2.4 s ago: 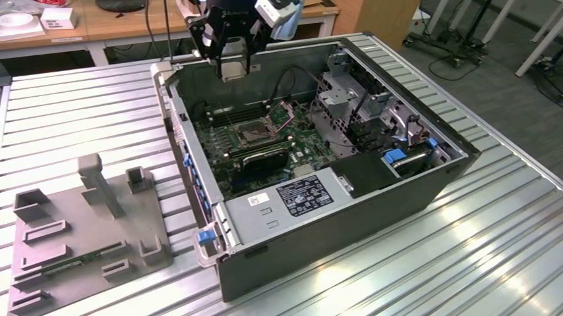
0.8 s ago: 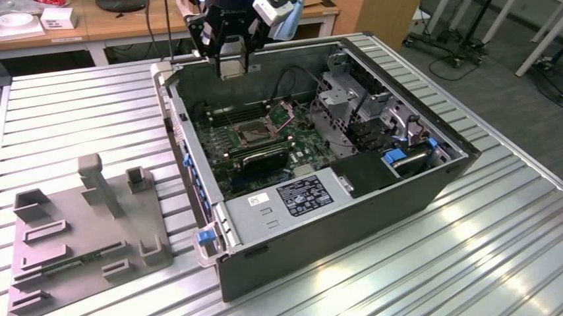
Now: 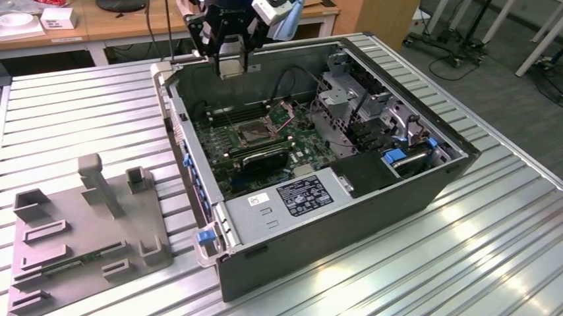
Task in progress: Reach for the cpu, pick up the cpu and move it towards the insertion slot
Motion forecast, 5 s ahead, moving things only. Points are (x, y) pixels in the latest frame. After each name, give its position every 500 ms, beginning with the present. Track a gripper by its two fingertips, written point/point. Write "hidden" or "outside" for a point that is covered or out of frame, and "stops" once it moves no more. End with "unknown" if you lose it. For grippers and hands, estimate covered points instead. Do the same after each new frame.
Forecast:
square silver CPU chip: (230, 68) (230, 67) (230, 66) (230, 66) (230, 66) (230, 66) (234, 66) (241, 65) (246, 65) stops
robot gripper: (217, 74)/(245, 68) (217, 73)/(245, 67) (217, 72)/(245, 67) (216, 72)/(245, 67) (216, 72)/(245, 67) (216, 72)/(245, 67) (221, 72)/(249, 66) (228, 71)/(255, 66) (233, 71)/(260, 66) stops

